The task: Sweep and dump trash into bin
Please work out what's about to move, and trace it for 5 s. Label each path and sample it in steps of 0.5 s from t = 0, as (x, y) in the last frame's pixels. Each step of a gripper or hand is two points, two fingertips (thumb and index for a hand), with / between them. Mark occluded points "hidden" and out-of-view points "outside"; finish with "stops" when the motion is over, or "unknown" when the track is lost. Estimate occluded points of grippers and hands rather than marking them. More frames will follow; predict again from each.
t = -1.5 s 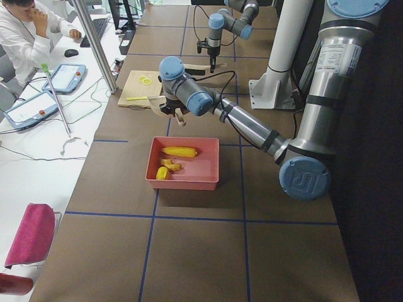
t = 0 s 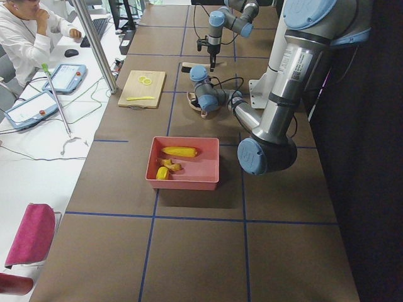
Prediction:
hand brush with black bristles: (197, 67) (197, 67) (197, 67) (196, 64) (194, 62) (191, 57) (193, 49) (196, 39) (200, 29) (204, 29) (207, 30)
hand on the left: (37, 14)/(38, 9) (37, 14)/(38, 10) (38, 14)/(38, 11) (36, 15)/(36, 12) (35, 16)/(34, 12) (36, 17)/(37, 13) (35, 16)/(36, 12) (33, 15)/(33, 11) (31, 14)/(30, 10) (25, 14)/(23, 10) (20, 14)/(17, 11)
hand on the right: (76, 38)/(81, 37) (76, 38)/(81, 37) (76, 38)/(81, 37) (76, 38)/(81, 37) (76, 38)/(81, 37) (76, 38)/(81, 37) (76, 38)/(81, 37) (76, 38)/(81, 37) (76, 38)/(81, 37) (68, 36)/(74, 34) (63, 35)/(69, 32)
robot's left gripper: (203, 109)/(209, 109) (202, 109)/(207, 108) (196, 106)/(211, 105) (185, 106)/(201, 104) (170, 117)/(186, 112) (155, 168)/(170, 154) (168, 215)/(177, 193) (181, 227)/(188, 204) (178, 224)/(185, 201) stops
robot's right gripper: (211, 72)/(211, 70) (211, 72)/(211, 70) (211, 72)/(211, 70) (210, 70)/(210, 68) (208, 67)/(208, 65) (203, 60)/(203, 58) (200, 51)/(200, 49) (199, 39)/(198, 37) (210, 32)/(210, 30) (216, 31)/(216, 29) (217, 33)/(217, 32)

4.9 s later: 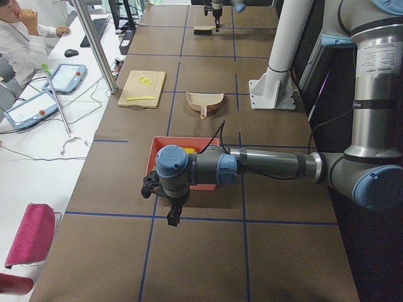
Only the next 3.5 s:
hand on the left: (20, 14)/(18, 11) (19, 14)/(16, 11) (17, 15)/(14, 12) (13, 17)/(10, 13) stops
robot's right gripper: (217, 33)/(216, 31) (217, 34)/(217, 32) (215, 27)/(215, 22) (212, 10)/(211, 5) (210, 0)/outside stops

